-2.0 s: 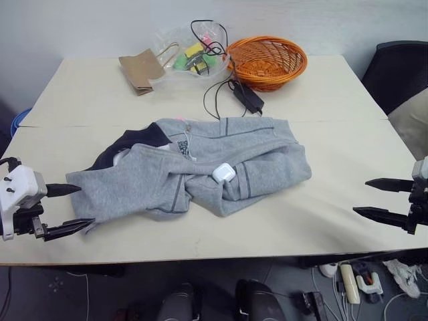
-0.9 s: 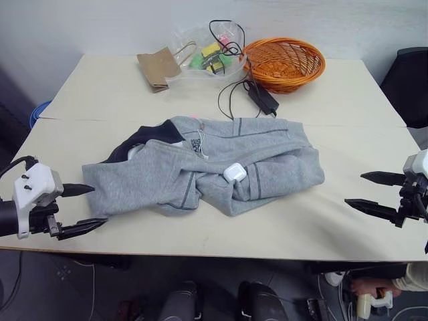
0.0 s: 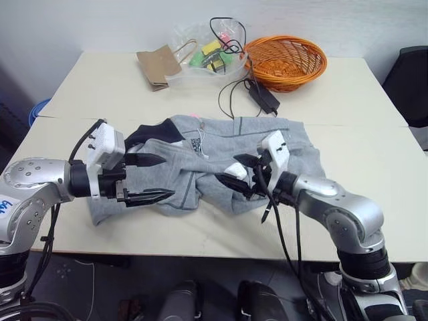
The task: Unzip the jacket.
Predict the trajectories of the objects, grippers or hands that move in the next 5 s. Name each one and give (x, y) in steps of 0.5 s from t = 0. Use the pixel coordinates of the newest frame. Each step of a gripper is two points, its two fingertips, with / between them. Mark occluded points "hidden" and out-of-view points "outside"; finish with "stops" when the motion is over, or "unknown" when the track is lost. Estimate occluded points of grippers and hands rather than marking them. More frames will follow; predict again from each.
gray zip-up hooded jacket: (209, 167) (204, 166) (201, 167) (202, 169) (204, 172) (209, 171) (210, 171) (211, 171) (213, 171) (217, 171) (218, 171)
white earbud case: (236, 173) (231, 171) (227, 171) (247, 162) (273, 152) (253, 160) (247, 166) (246, 161) (294, 151) (381, 175) (408, 207)
pink plush zipper charm: (196, 125) (191, 125) (187, 125) (188, 125) (188, 124) (191, 124) (190, 124) (190, 124) (192, 124) stops
left gripper: (167, 160)/(175, 192) (171, 158)/(180, 190) (179, 156)/(186, 189) (190, 155)/(196, 190) (204, 154)/(208, 190) (208, 154)/(211, 191) (208, 155)/(212, 192) (208, 155)/(212, 192) (211, 159)/(213, 195) (219, 166)/(219, 204) (217, 177)/(215, 216)
right gripper: (233, 156)/(214, 175) (233, 163)/(218, 177) (231, 169)/(219, 181) (249, 160)/(237, 170) (273, 151)/(258, 159) (254, 158)/(238, 165) (247, 162)/(232, 167) (246, 157)/(231, 162) (294, 148)/(278, 154) (377, 170)/(362, 175) (390, 192)/(379, 201)

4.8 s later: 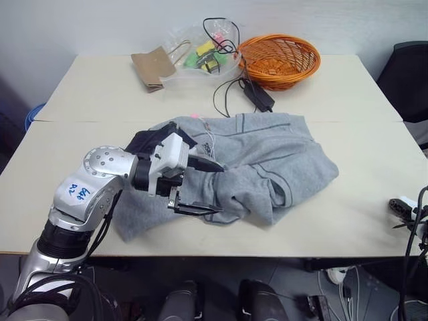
gray zip-up hooded jacket: (218, 171) (218, 171) (216, 171) (211, 174) (205, 192) (205, 204) (209, 204) (210, 204) (211, 204) (212, 204) (213, 201)
white earbud case: (409, 206) (406, 208) (403, 209) (399, 206) (396, 204) (398, 205) (403, 210) hidden hidden hidden hidden
pink plush zipper charm: (195, 124) (195, 124) (194, 124) (190, 125) (186, 132) (187, 135) (194, 133) (195, 131) (195, 131) (196, 129) (201, 123)
left gripper: (225, 170)/(224, 210) (205, 188)/(201, 224) (195, 202)/(190, 229) (182, 214)/(180, 225) (142, 227)/(140, 233) (133, 225)/(129, 243) (152, 141)/(159, 168) (178, 97)/(193, 120) (187, 109)/(201, 125) (194, 122)/(201, 129) (200, 115)/(205, 124)
right gripper: (403, 200)/(389, 202) (372, 179)/(364, 200) (337, 164)/(335, 195) (315, 172)/(316, 187) (311, 217)/(312, 221) (305, 237)/(303, 256) (305, 186)/(302, 224) (290, 165)/(280, 203) (288, 163)/(275, 199) (290, 161)/(276, 197) (290, 158)/(276, 194)

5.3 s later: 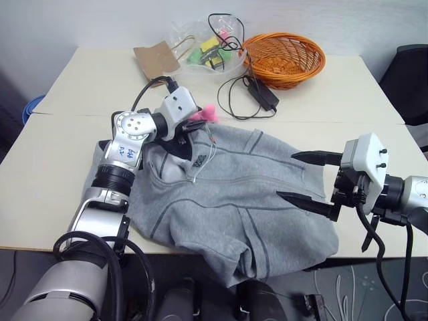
pink plush zipper charm: (204, 120) (205, 121) (205, 121) (205, 113) (206, 103) (217, 124) (225, 161) (230, 176) (232, 178) (237, 177) (246, 174)
left gripper: (203, 111)/(208, 122) (191, 105)/(206, 120) (194, 96)/(209, 109) (198, 90)/(207, 99) (204, 82)/(207, 86) (210, 97)/(212, 112) (208, 131)/(210, 159) (195, 151)/(197, 185) (194, 156)/(194, 189) (195, 165)/(192, 191) (192, 177)/(189, 191)
right gripper: (291, 156)/(276, 193) (291, 156)/(276, 192) (290, 158)/(275, 194) (290, 158)/(275, 194) (290, 157)/(274, 194) (281, 157)/(265, 190) (271, 157)/(254, 185) (251, 163)/(237, 184) (237, 173)/(228, 186) (242, 175)/(235, 183) (249, 171)/(243, 179)

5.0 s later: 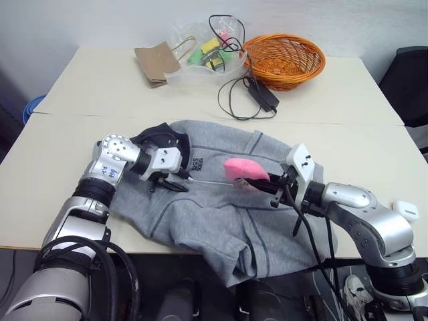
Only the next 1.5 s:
pink plush zipper charm: (246, 174) (288, 167) (383, 154) hidden
left gripper: (192, 177)/(189, 191) (192, 171)/(191, 184) (187, 173)/(186, 186) (183, 175)/(183, 187)
right gripper: (249, 171)/(243, 179) (291, 165)/(285, 173) (381, 153)/(374, 159) outside

